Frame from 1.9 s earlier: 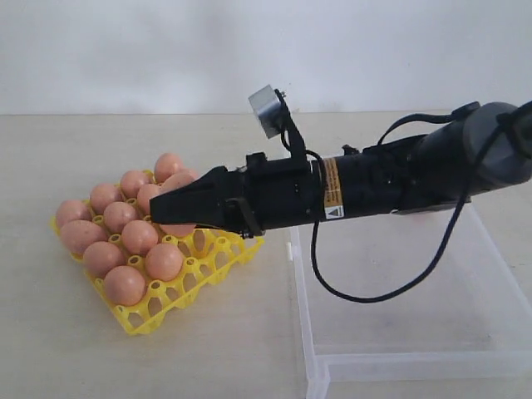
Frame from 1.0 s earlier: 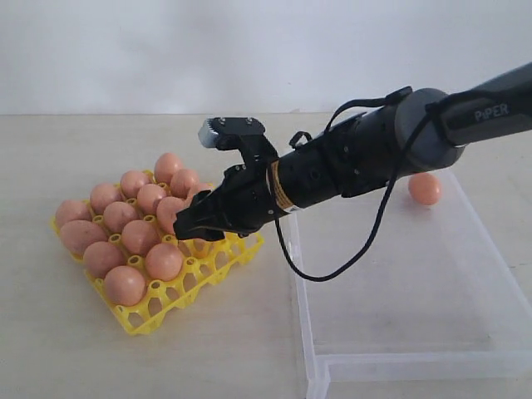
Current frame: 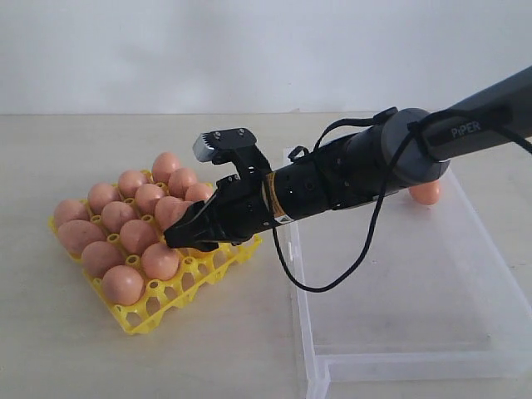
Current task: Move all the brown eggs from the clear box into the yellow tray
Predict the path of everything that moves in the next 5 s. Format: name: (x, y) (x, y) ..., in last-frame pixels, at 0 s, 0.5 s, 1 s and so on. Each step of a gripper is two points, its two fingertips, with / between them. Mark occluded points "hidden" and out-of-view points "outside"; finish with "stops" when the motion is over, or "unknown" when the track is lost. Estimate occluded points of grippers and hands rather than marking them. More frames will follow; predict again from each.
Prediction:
brown egg: (424, 188) (424, 188) (424, 188) (424, 188) (424, 188) (424, 188) (424, 188) (424, 188) (424, 188) (422, 189) (388, 180)
robot's right gripper: (169, 239)/(192, 228) (169, 239)/(196, 227) (165, 175)/(193, 155) (205, 56)/(233, 35) (433, 10)/outside (429, 119)/(448, 112) (391, 158)/(406, 151) (386, 175)/(418, 156) (401, 179)/(440, 163) (392, 184)/(430, 170) (400, 200)/(426, 191)

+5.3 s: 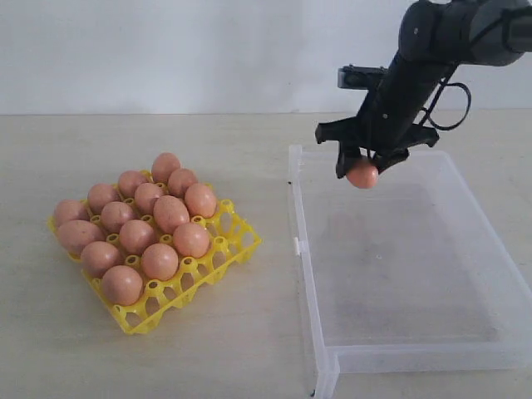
brown egg: (362, 172) (260, 41) (192, 130) (195, 177) (221, 210) (227, 212) (225, 213) (223, 218) stops
robot's right gripper: (346, 178)/(373, 178) (231, 26)/(266, 21) (171, 100)/(198, 112) (160, 155)/(180, 161) (197, 206)/(218, 198) (202, 209)/(223, 200) (201, 204)/(223, 197) (197, 205)/(227, 195) (196, 194)/(224, 185) (218, 107)/(218, 107) (443, 34)/(443, 34)

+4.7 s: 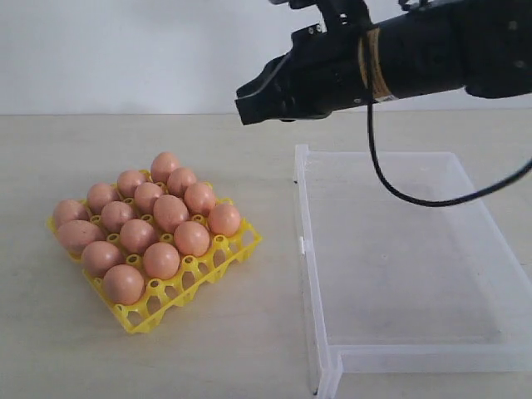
robot's right gripper: (243, 96)/(243, 96) outside outside outside outside outside outside outside outside outside outside

